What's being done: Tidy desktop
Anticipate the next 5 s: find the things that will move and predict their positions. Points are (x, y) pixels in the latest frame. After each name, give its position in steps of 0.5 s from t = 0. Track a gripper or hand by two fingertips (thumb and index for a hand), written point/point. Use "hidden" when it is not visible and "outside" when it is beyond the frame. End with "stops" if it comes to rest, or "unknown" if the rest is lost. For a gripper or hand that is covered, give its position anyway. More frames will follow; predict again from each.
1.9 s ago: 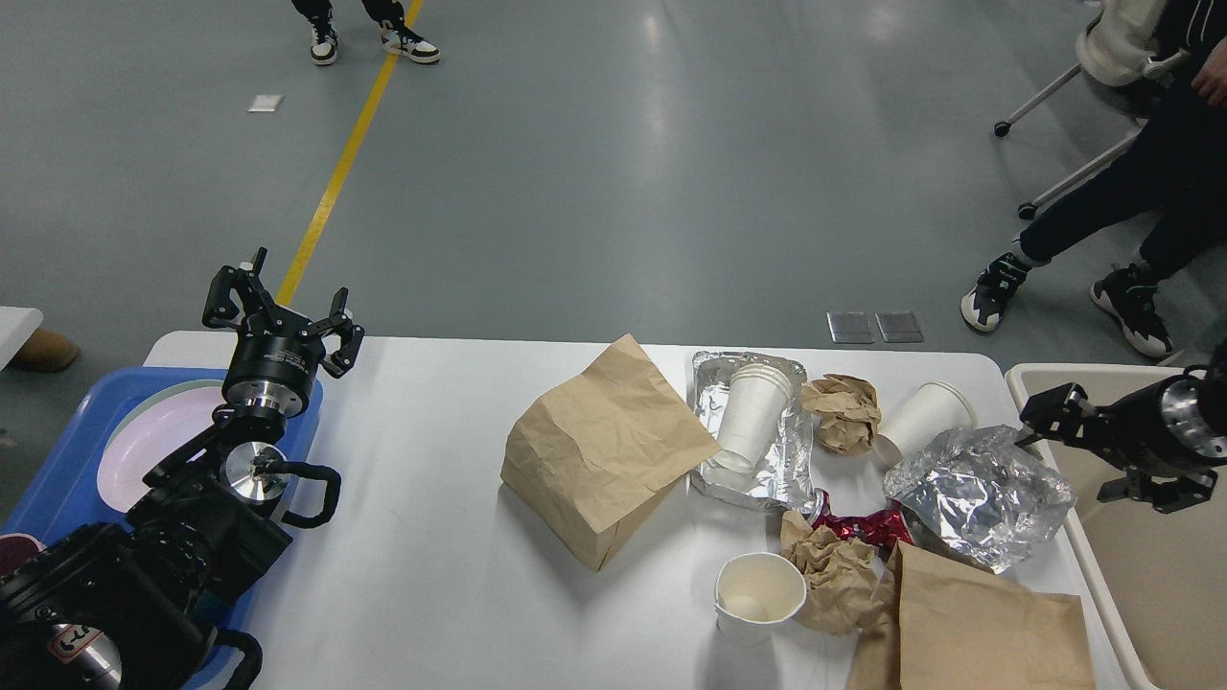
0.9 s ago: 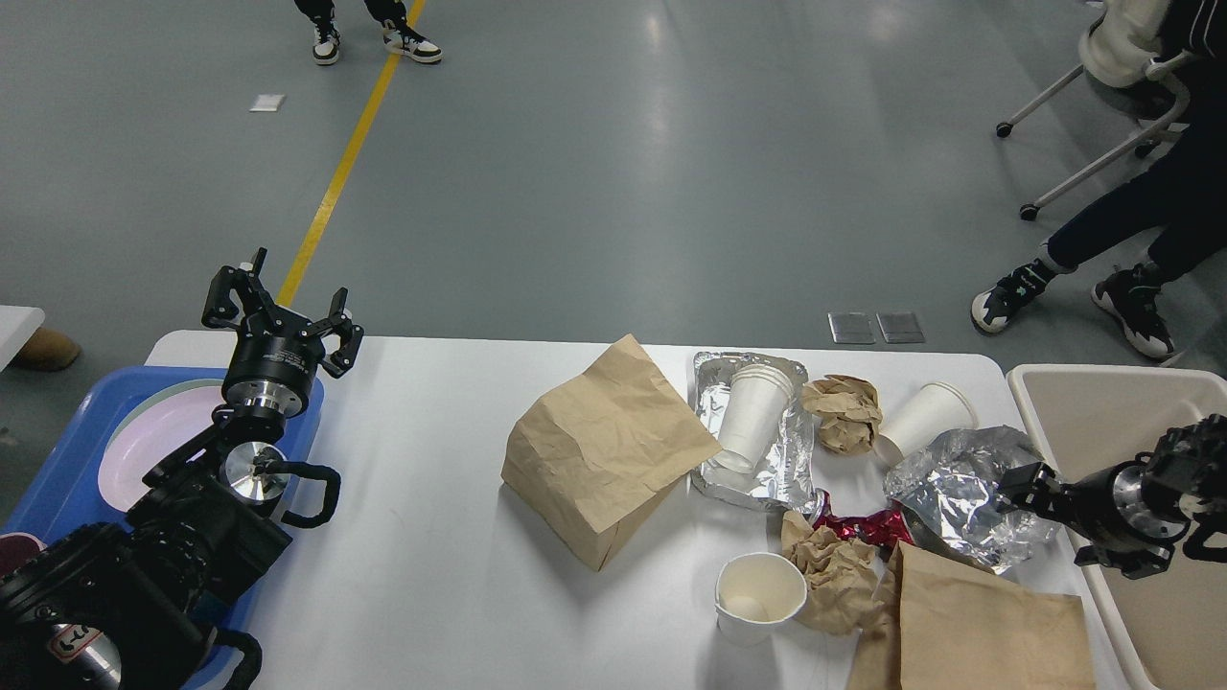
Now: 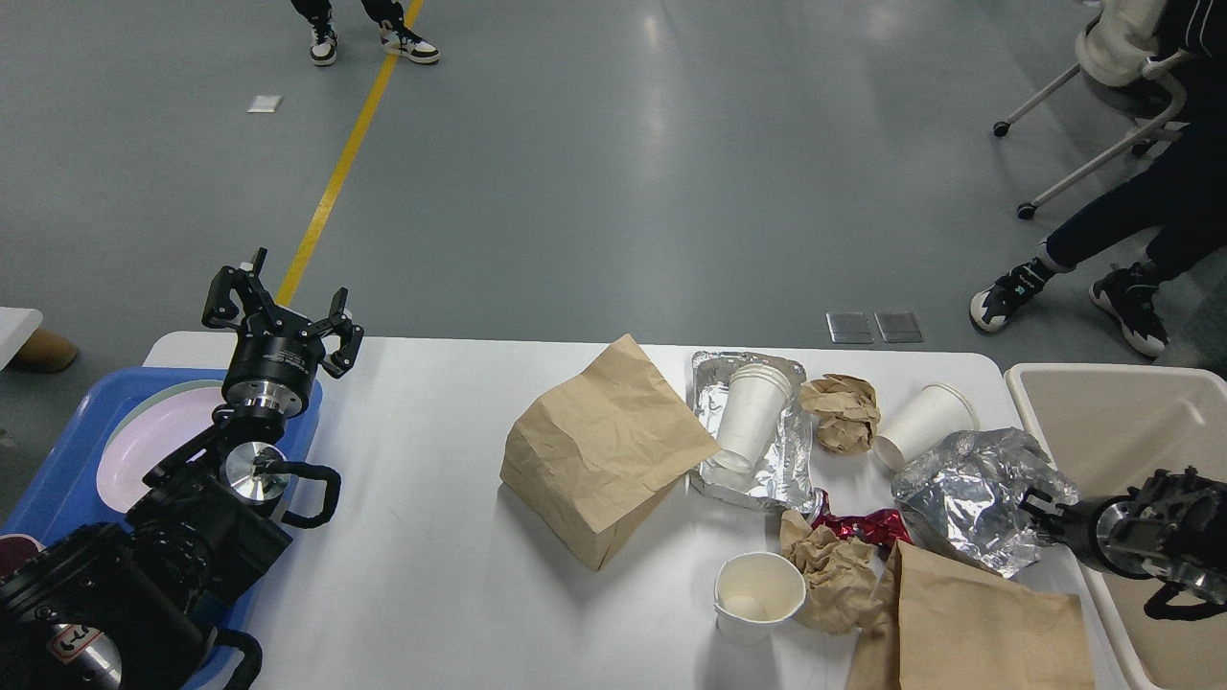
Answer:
crumpled foil container: (984, 498) (1066, 413) (1110, 260) (1142, 301) (1161, 567) (1132, 629) stops
robot's right gripper: (1044, 524)/(1044, 524) (1127, 452)/(1127, 452) (1150, 250)/(1150, 250) outside outside (1136, 361)/(1218, 401) (856, 322)/(938, 336) (856, 306)/(954, 318) (885, 377)/(954, 407) (913, 396)/(977, 430) (906, 409)/(967, 445)

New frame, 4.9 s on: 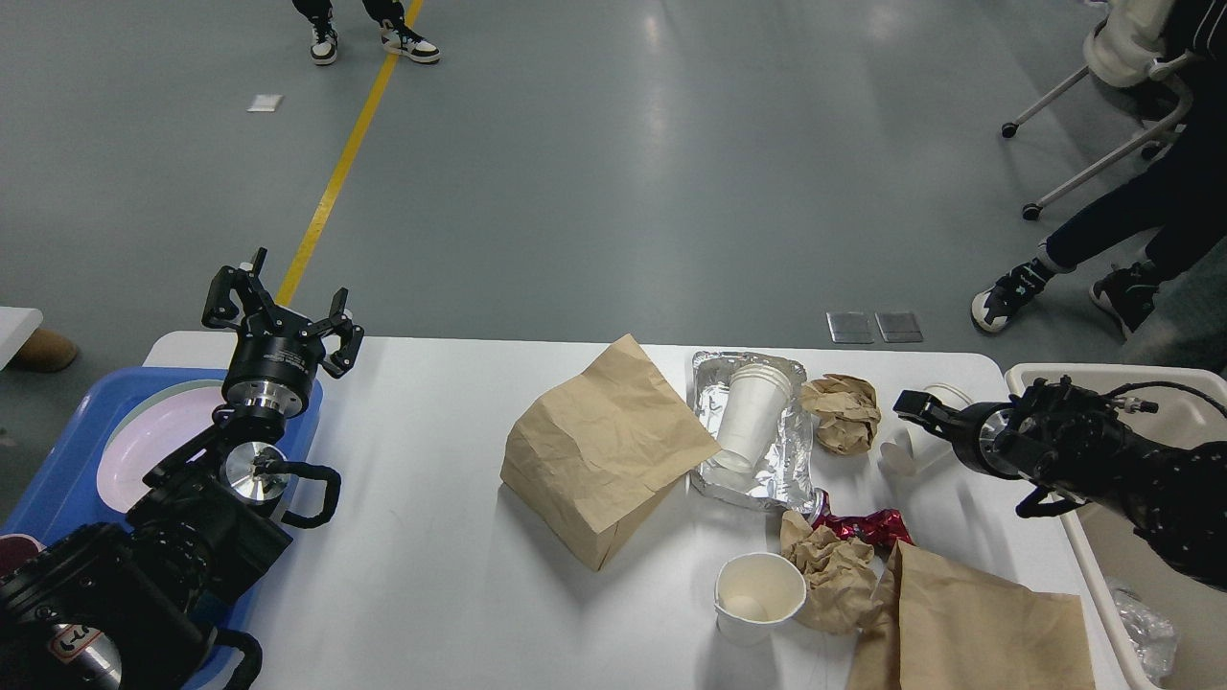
white paper cup: (926, 427) (925, 423) (925, 411) (941, 392) (977, 267) (1042, 208) (1169, 433) (1113, 550) hidden hidden hidden
human hand on the left: outside (1198, 75)/(1206, 92) (1168, 76)/(1171, 88) (1134, 83)/(1120, 86) (1090, 76)/(1073, 78) (1090, 76)/(1072, 80) (1104, 69)/(1086, 71) (1116, 61)/(1098, 64) (1094, 61)/(1077, 63) outside outside
robot's right gripper: (906, 409)/(967, 445) (897, 409)/(943, 441) (898, 431)/(925, 451) (913, 415)/(928, 425) (964, 281)/(981, 295) (977, 191)/(992, 209) (1173, 447)/(1205, 478) (1149, 471)/(1214, 533) (1023, 282)/(1095, 324) (757, 269)/(848, 285) (650, 378)/(736, 404)

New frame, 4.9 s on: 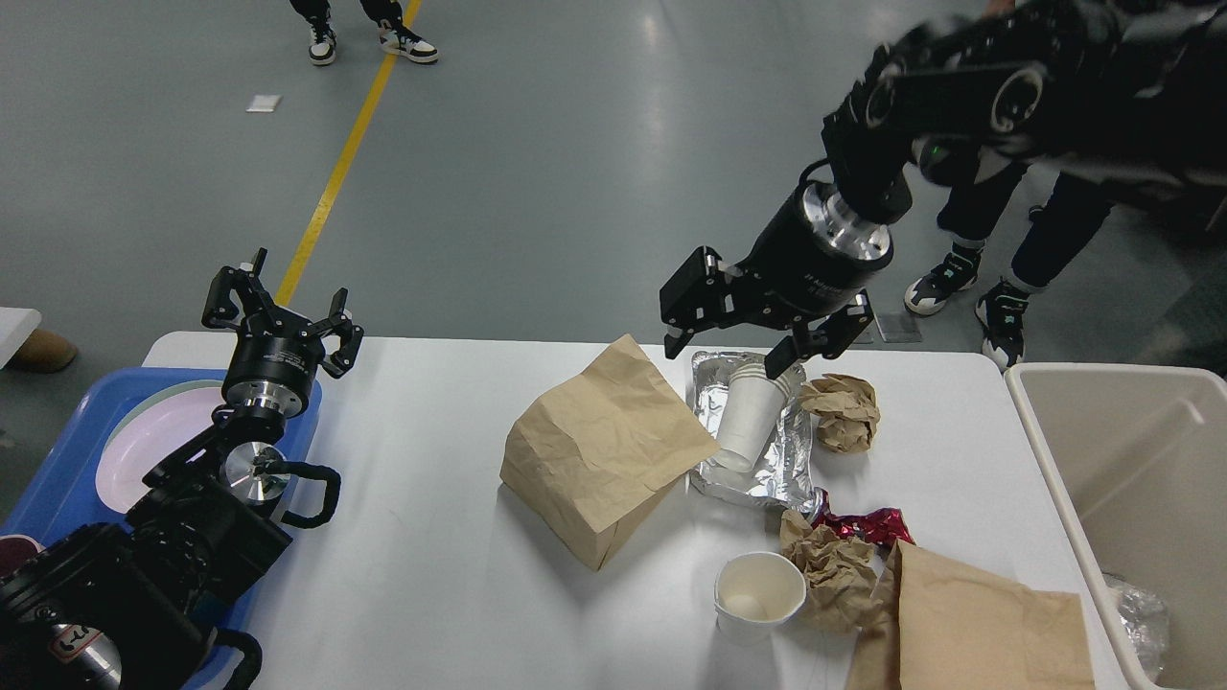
puffy brown paper bag: (604, 452) (604, 452) (601, 452) (594, 473) (604, 437) (704, 287) (997, 245) (1166, 437) (1162, 599) (1150, 625) (1150, 625)
human hand on the left: outside (1010, 84)/(997, 90) (1001, 124)/(986, 129) (1026, 196)/(1009, 203) outside outside outside outside outside outside outside
robot's right gripper: (660, 359)/(750, 379) (613, 460)/(683, 493) (610, 470)/(671, 503) (625, 514)/(625, 514) (625, 488)/(625, 488) (706, 275)/(706, 275) (1005, 244)/(1005, 244) (1204, 443)/outside (1178, 491)/outside (1017, 308)/(1090, 355) (809, 297)/(897, 326)

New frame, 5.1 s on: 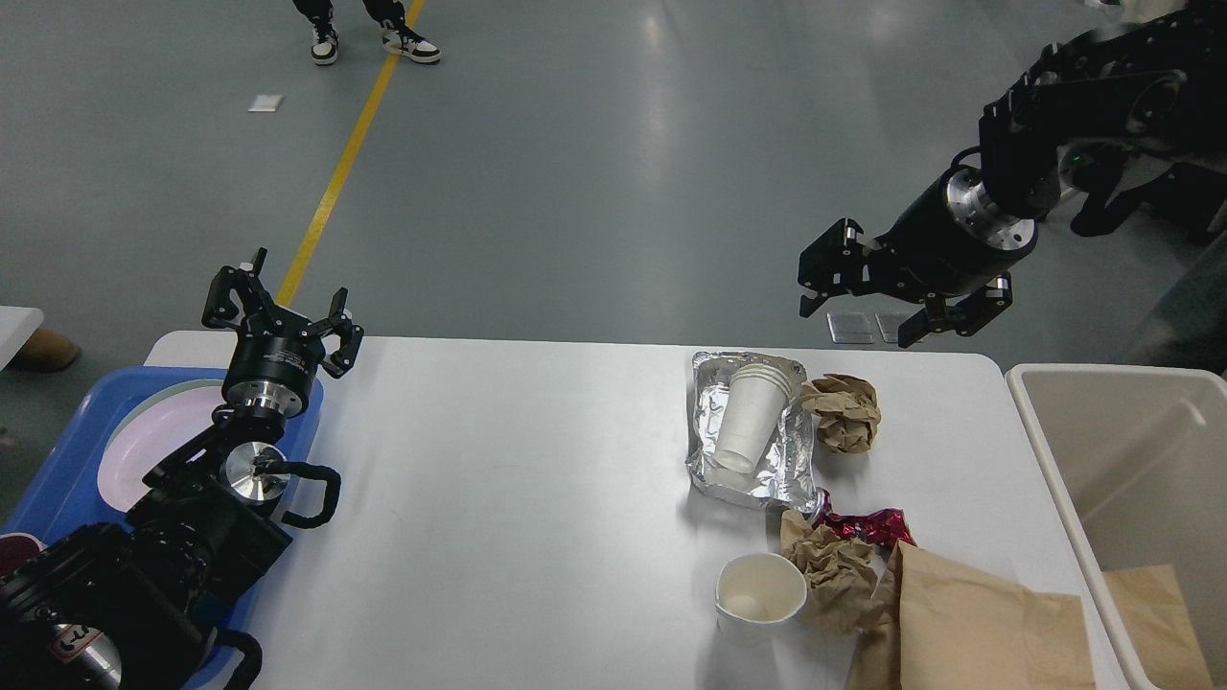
wide white paper cup: (759, 596) (759, 596) (760, 597) (761, 599) (763, 602) (741, 592) (742, 417) (862, 269) (1058, 366) (1093, 535) hidden
robot's right gripper: (796, 314)/(885, 340) (765, 458)/(852, 476) (756, 539)/(841, 547) (772, 585)/(847, 587) (806, 604)/(806, 604) (769, 608)/(769, 608) (774, 417)/(774, 417) (901, 278)/(901, 278) (1129, 385)/(1140, 394) (1135, 466)/(1213, 519) (1046, 344)/(1120, 389)

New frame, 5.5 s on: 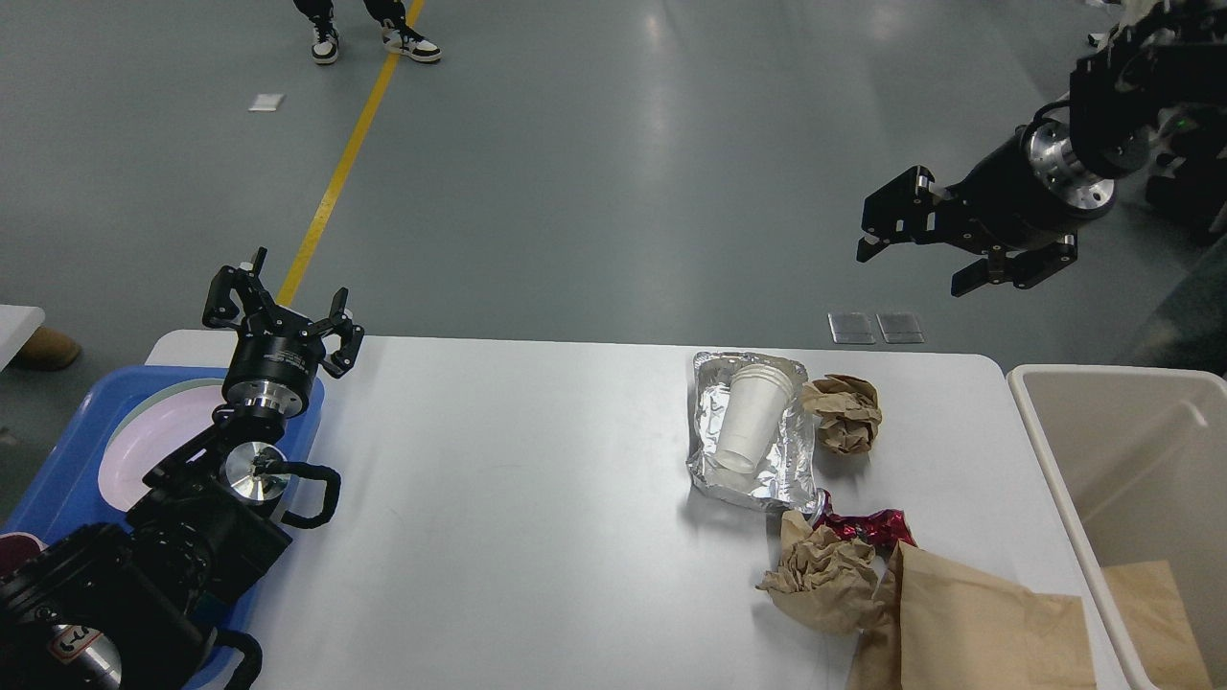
rectangular foil tray: (750, 429) (750, 429) (750, 429) (750, 429) (750, 429) (750, 429) (743, 422) (725, 395) (762, 301) (849, 182) (1090, 336)
stack of white paper cups: (752, 416) (752, 416) (752, 416) (752, 416) (752, 416) (752, 416) (730, 402) (697, 377) (729, 281) (823, 152) (1085, 310)
small brown paper ball: (842, 412) (842, 412) (842, 412) (840, 411) (838, 410) (836, 409) (824, 405) (799, 396) (766, 396) stops
robot's right gripper: (853, 253)/(939, 283) (792, 321)/(877, 345) (781, 422)/(854, 441) (784, 443)/(852, 461) (788, 465)/(817, 471) (803, 461)/(803, 461) (791, 457)/(791, 457) (781, 411)/(781, 411) (819, 340)/(819, 340) (905, 196)/(905, 196) (1153, 337)/(1153, 337)

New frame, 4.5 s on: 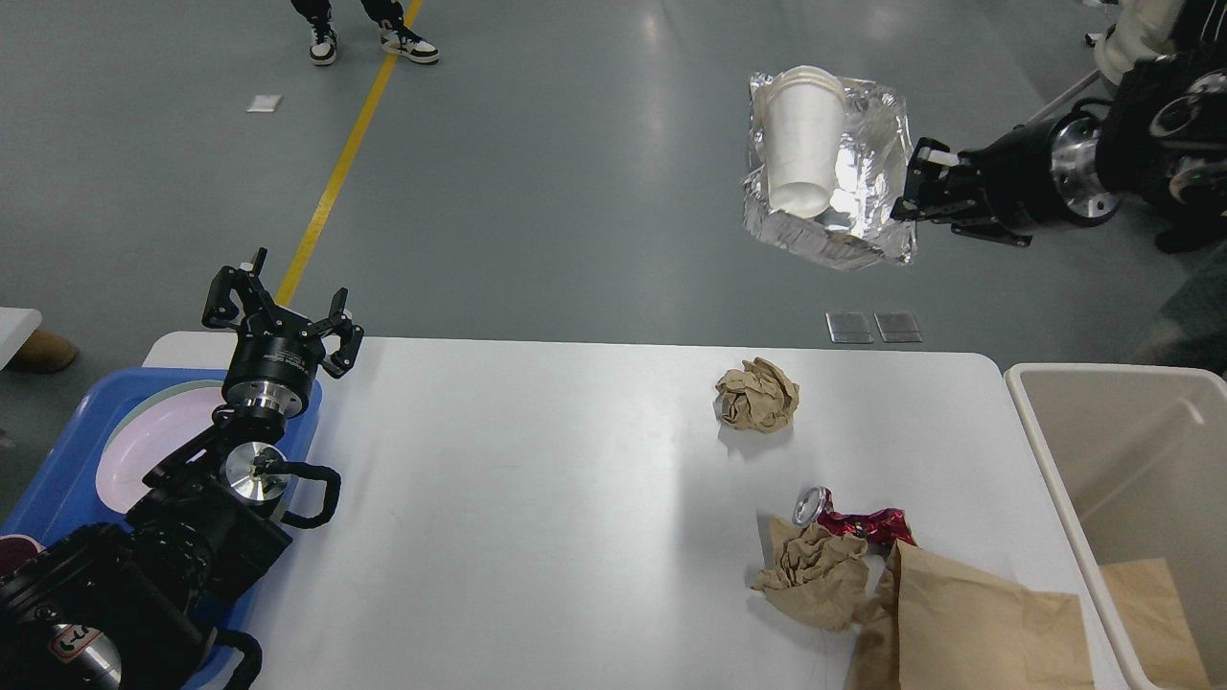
rectangular foil tray: (830, 171) (1072, 324) (1177, 448) (1135, 513) (1108, 526) (1108, 527) (1108, 527) hidden hidden (1108, 527) (1108, 527)
stack of white paper cups: (803, 140) (1065, 298) (1183, 401) hidden hidden hidden hidden hidden hidden hidden hidden
robot's right gripper: (898, 200)/(898, 200) (1134, 318)/(1134, 318) outside (1158, 450)/outside (903, 317)/(981, 339) (777, 282)/(868, 297) (705, 341)/(784, 346) (666, 387)/(735, 394) (686, 452)/(753, 463) (732, 506)/(808, 520) (772, 535)/(851, 552)

